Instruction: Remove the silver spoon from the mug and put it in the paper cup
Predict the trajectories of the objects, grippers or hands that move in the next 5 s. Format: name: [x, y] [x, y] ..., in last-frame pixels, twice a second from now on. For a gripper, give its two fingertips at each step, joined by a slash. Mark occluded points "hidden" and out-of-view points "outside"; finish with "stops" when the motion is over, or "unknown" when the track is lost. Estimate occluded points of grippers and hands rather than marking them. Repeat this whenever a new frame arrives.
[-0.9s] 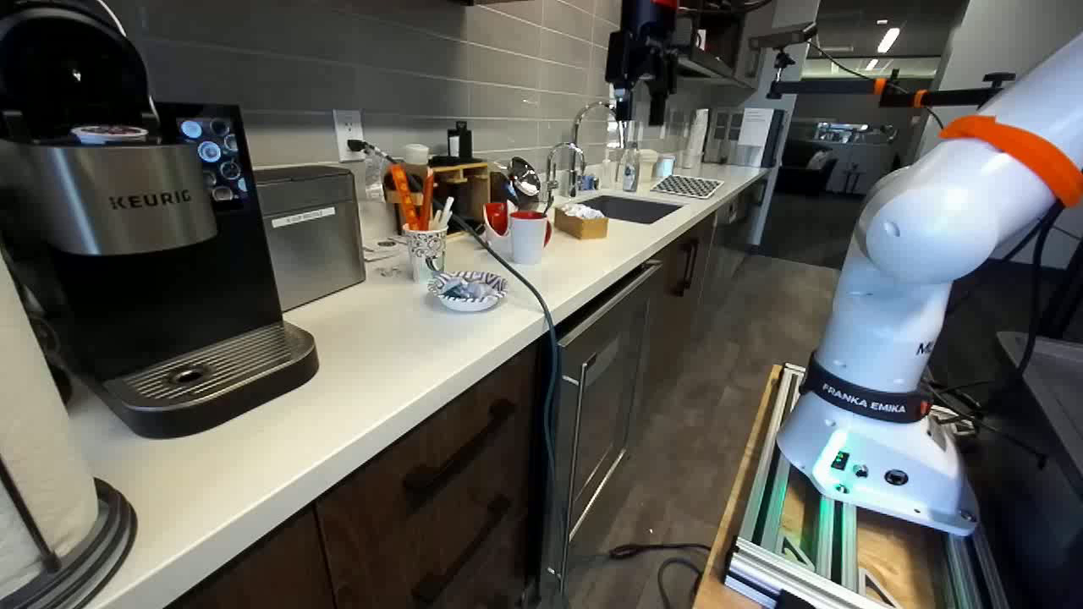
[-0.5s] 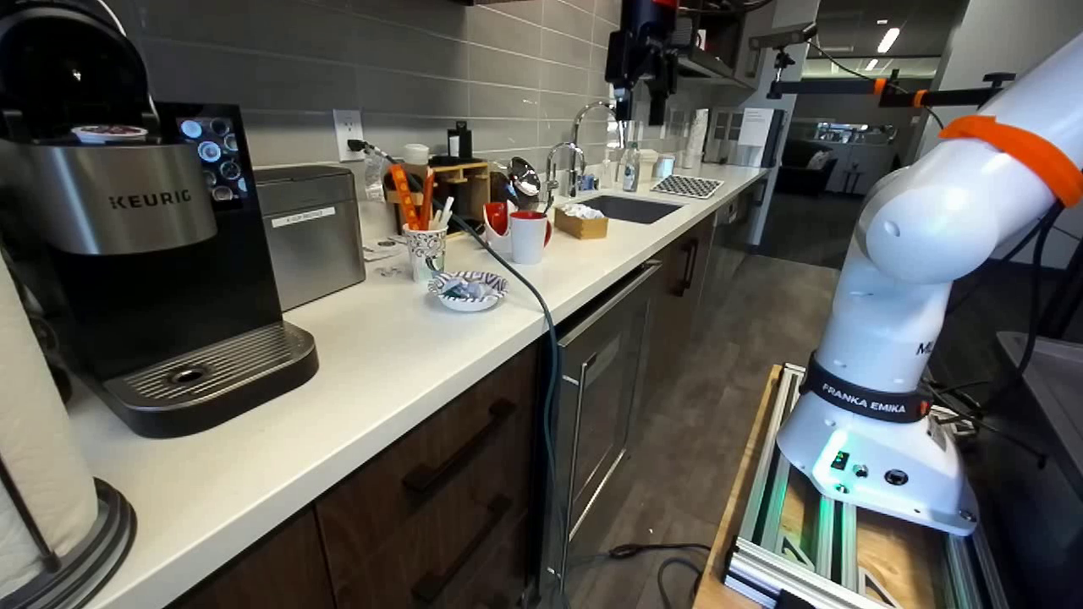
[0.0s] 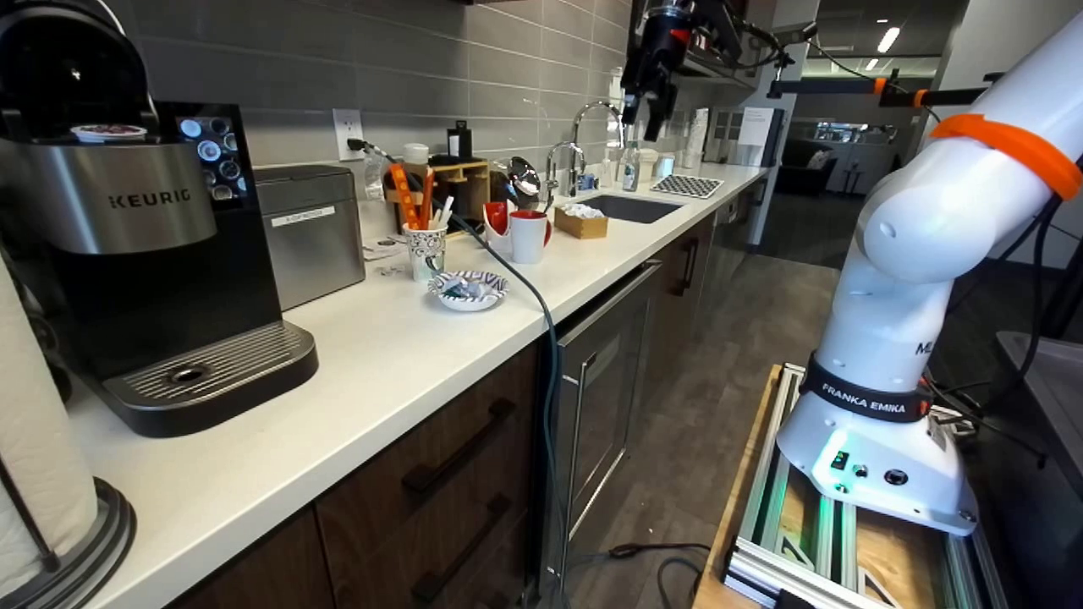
gripper: [649, 141]/[628, 127] [641, 175]/[621, 157] [640, 173]/[620, 155] [594, 171]/[573, 146] [561, 193]/[538, 179] [588, 191]/[566, 184] [575, 192]/[548, 184] [568, 208]/[543, 202] [559, 209]/[541, 204] [550, 203]/[546, 202] [552, 190]/[551, 190]

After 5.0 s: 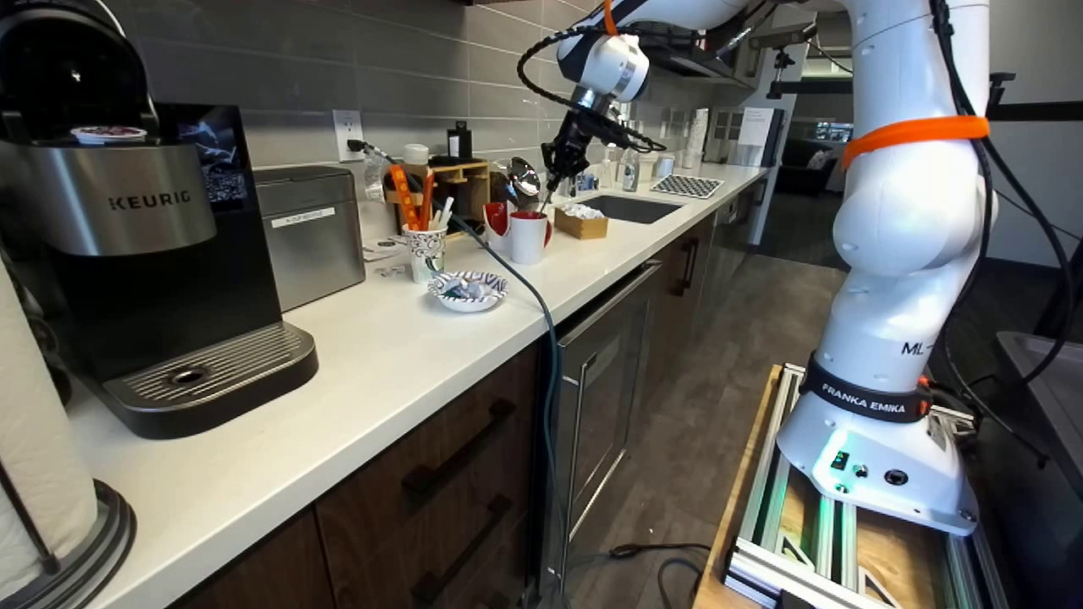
silver spoon: [538, 215] [535, 181] [522, 174] [503, 174] [480, 172] [454, 169] [440, 169] [437, 182] [425, 189] [423, 210] [421, 225]
gripper: [552, 190]/[551, 190] [547, 155]/[546, 155] [536, 126]/[535, 126] [519, 144]/[519, 144] [475, 127]/[474, 127] [416, 122]/[416, 122] [446, 129]/[445, 129] [443, 142]/[443, 142] [433, 150]/[432, 150] [431, 172]/[431, 172] [428, 187]/[426, 191]

